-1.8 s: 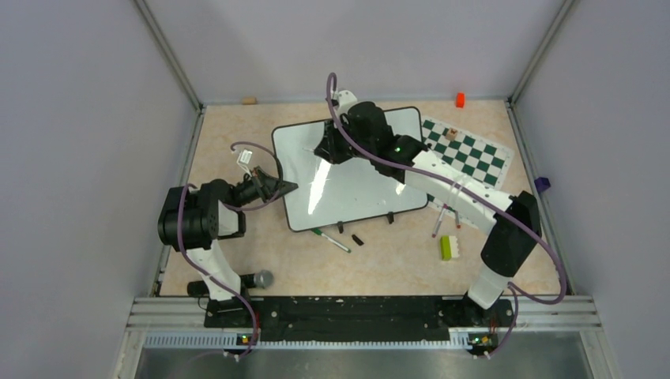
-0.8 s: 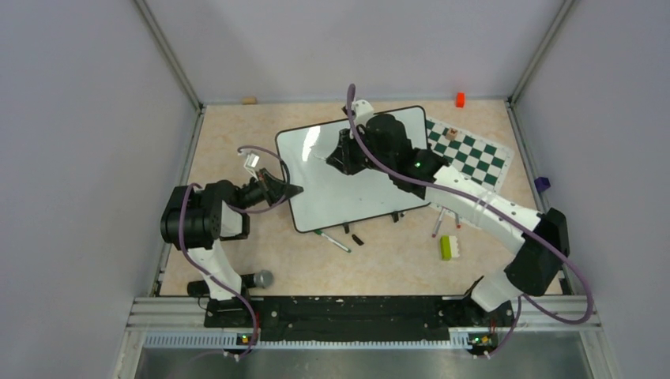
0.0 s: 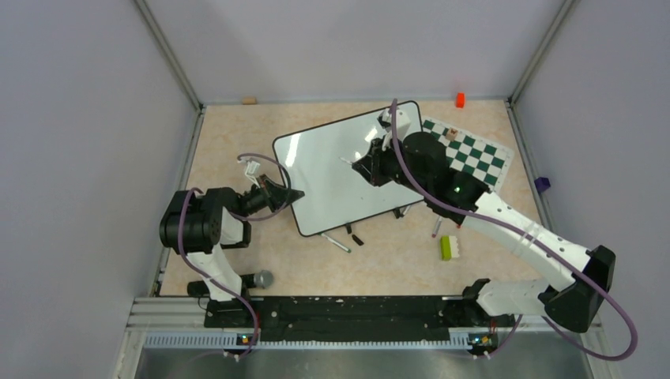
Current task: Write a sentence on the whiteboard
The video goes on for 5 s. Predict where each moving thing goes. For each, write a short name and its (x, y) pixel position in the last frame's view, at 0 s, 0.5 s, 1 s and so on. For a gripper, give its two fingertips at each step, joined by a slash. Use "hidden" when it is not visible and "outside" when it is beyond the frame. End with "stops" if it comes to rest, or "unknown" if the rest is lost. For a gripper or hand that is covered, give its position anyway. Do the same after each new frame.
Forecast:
uncapped white marker: (352, 164) (343, 169) (311, 168) hidden hidden hidden hidden hidden hidden hidden hidden
robot's right gripper: (354, 164)/(356, 163) (347, 169)/(349, 168) (312, 166)/(314, 165) (300, 155)/(302, 154) (297, 151)/(299, 150) (296, 148)/(298, 147) (298, 145)/(300, 144) (298, 146)/(300, 145) (298, 151)/(300, 150) stops

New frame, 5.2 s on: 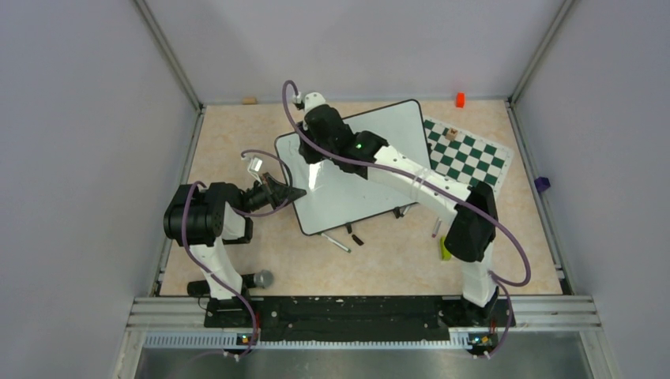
robot's right gripper: (301, 150)/(304, 149) (301, 140)/(303, 139) (301, 145)/(304, 144) (300, 151)/(302, 150) (300, 153)/(303, 152) (304, 155)/(306, 154) (314, 154)/(316, 153) (315, 146)/(318, 145) (311, 149)/(313, 148) stops

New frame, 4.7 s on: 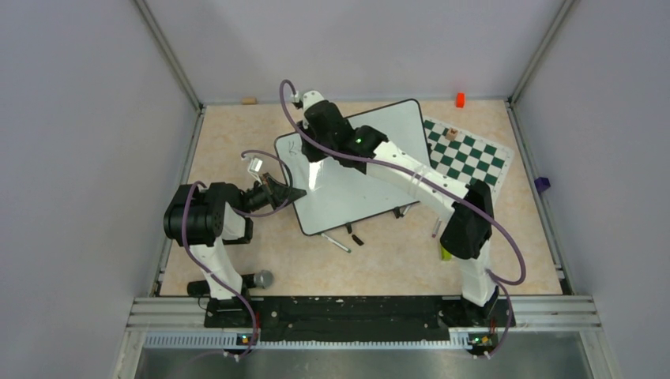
whiteboard: (356, 168) (356, 168) (356, 168) (356, 168) (356, 168) (356, 168) (357, 167) (363, 166) (371, 165) (377, 163) (380, 162)
robot's left gripper: (305, 192)/(305, 192) (305, 192)/(305, 192) (305, 192)/(305, 192) (305, 192)/(305, 192) (305, 192)/(305, 192) (305, 192)/(305, 192) (305, 192)/(305, 192) (311, 190)/(311, 190) (317, 188)/(317, 188) (328, 189)/(328, 190) (327, 190)/(327, 190)
robot's right gripper: (304, 150)/(307, 149) (307, 147)/(309, 146) (304, 146)/(306, 145) (304, 150)/(306, 149) (306, 152)/(308, 151) (308, 151)/(310, 150) (315, 135)/(317, 134) (339, 142)/(341, 140) (368, 113)/(370, 112) (399, 124)/(402, 123) (410, 133)/(413, 132)

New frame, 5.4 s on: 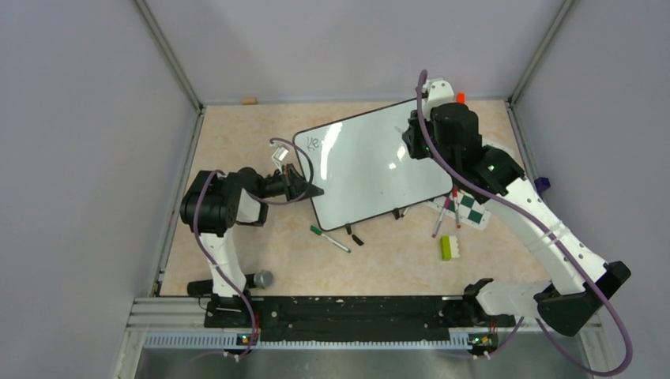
robot's left gripper: (324, 191)/(324, 191) (322, 191)/(322, 191) (314, 204)/(321, 207) (293, 198)/(305, 203) (246, 198)/(271, 191) (245, 207)/(267, 197) (258, 204)/(281, 201) (247, 198)/(271, 188) (278, 165)/(292, 161) (290, 141)/(301, 143) (308, 138)/(309, 138)

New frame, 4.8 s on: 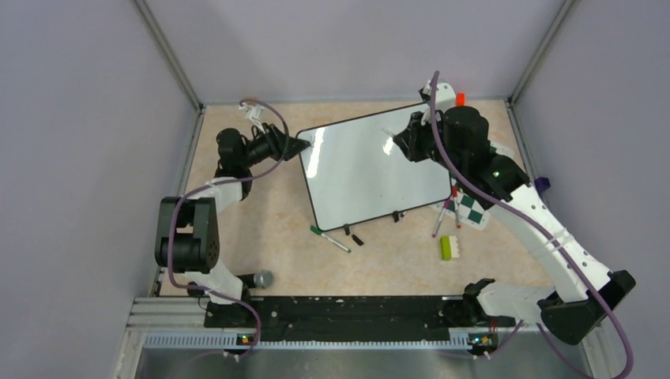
whiteboard: (377, 164) (378, 164) (382, 171) (388, 178) (391, 184) stops
robot's left gripper: (302, 140)/(308, 141) (310, 138)/(310, 138) (311, 144)/(311, 144) (323, 156)/(323, 156) (323, 158)/(324, 158) (315, 167)/(326, 163) (308, 159)/(321, 160) (299, 159)/(315, 163) (303, 163)/(315, 164) (307, 162)/(315, 163) (312, 157)/(316, 159)
robot's right gripper: (397, 136)/(399, 136) (397, 138)/(400, 137) (399, 137)/(401, 136) (401, 140)/(403, 139) (401, 141)/(403, 140) (400, 141)/(403, 141) (395, 141)/(398, 141) (395, 143)/(397, 142) (389, 142)/(391, 141) (356, 148)/(358, 147) (355, 150)/(358, 149)

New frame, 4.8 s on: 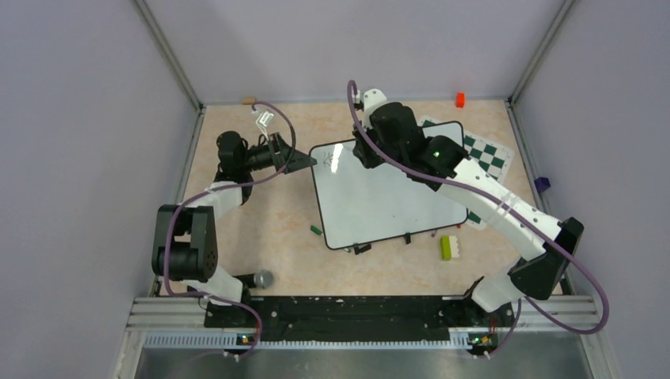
robot's right gripper: (356, 151)/(358, 150) (359, 148)/(361, 147) (355, 152)/(357, 150) (349, 161)/(351, 160) (348, 161)/(350, 160) (348, 162)/(350, 161) (345, 160)/(348, 159) (344, 161)/(347, 160) (347, 160)/(349, 158) (345, 154)/(348, 153) (342, 158)/(344, 157)

